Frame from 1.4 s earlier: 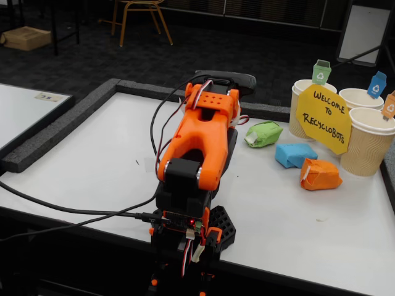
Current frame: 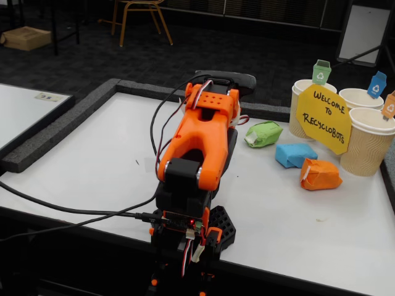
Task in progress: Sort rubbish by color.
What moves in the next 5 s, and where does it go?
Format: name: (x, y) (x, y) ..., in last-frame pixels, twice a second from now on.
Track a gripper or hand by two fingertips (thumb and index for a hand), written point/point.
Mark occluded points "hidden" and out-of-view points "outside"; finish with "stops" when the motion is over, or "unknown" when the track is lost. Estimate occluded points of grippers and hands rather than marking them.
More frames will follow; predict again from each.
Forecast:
gripper: (221, 152)/(221, 152) (221, 152)/(221, 152) (221, 152)/(221, 152) (221, 152)/(221, 152) (221, 152)/(221, 152) (221, 152)/(221, 152) (232, 125)/(234, 121) (255, 84)/(257, 79) (275, 72)/(278, 66) (277, 56)/(281, 50) (294, 94)/(298, 88)

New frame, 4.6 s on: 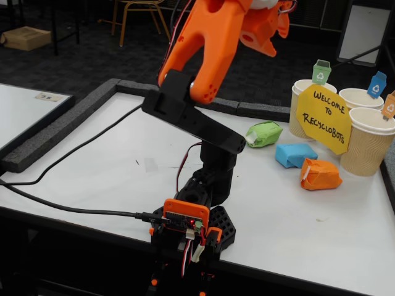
orange paper packet: (320, 175) (320, 175) (320, 175) (320, 175) (321, 175) (321, 176) (323, 178) (327, 162) (342, 124) (370, 98) (390, 75)
gripper: (277, 56)/(281, 50) (294, 105)/(298, 100) (304, 127)/(303, 122) (320, 159)/(316, 151) (327, 175)/(322, 166) (325, 176)/(320, 166) (336, 181)/(334, 176) (328, 178)/(327, 177) (355, 105)/(354, 103) outside outside

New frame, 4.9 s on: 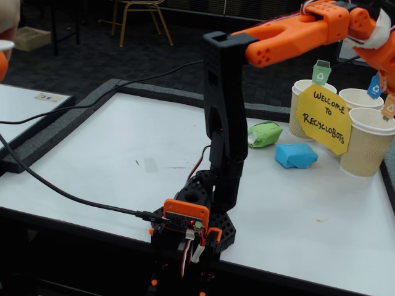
orange paper packet: (391, 77) (387, 69) (379, 74) (367, 130) stops
human hand on the left: (1, 37)/(6, 57) (7, 44)/(17, 64) (4, 44)/(10, 73) outside outside outside outside outside outside outside outside
gripper: outside outside outside outside/(394, 69) (355, 75)/(355, 75) (311, 60)/(311, 60) (303, 71)/(303, 71) (303, 114)/(303, 114) (284, 138)/(284, 138) (299, 137)/(298, 136) (302, 142)/(299, 139)

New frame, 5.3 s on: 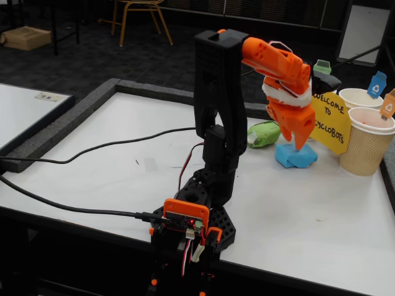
gripper: (300, 148)/(297, 146) (314, 140)/(307, 134) (315, 142)/(309, 136) (317, 135)/(313, 131) (305, 140)/(301, 136) (292, 142)/(288, 138) (292, 158)/(288, 154) (302, 153)/(297, 148) (320, 127)/(316, 123) (329, 127)/(325, 123) (335, 118)/(331, 114)

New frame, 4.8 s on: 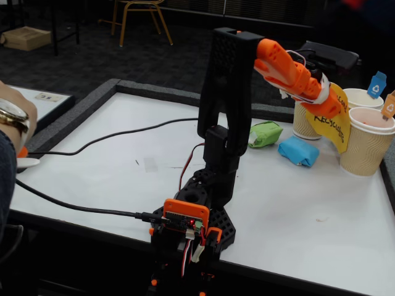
gripper: (338, 113)/(334, 109) (328, 123)/(324, 119) (326, 104)/(322, 101) (299, 104)/(295, 100) (254, 96)/(253, 91) (226, 140)/(227, 135) (217, 151)/(218, 145) (215, 152)/(215, 152) stops

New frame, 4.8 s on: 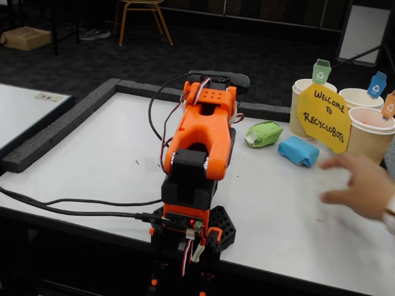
blue paper packet: (299, 152) (290, 153) (273, 158) stops
green paper packet: (264, 134) (264, 134) (264, 134) (255, 135) (247, 136) stops
human hand on the right: (322, 198)/(321, 165) (283, 178)/(293, 147) (279, 171)/(282, 148) (316, 178)/(310, 154) (353, 185)/(337, 160) outside outside outside outside outside outside
gripper: (215, 152)/(215, 152) (215, 152)/(215, 152) (215, 152)/(215, 152) (215, 152)/(215, 152) (215, 152)/(215, 152) (215, 152)/(215, 152) (215, 152)/(215, 152) (215, 152)/(215, 152) (204, 151)/(204, 151) (221, 147)/(221, 145) (253, 105)/(253, 102)

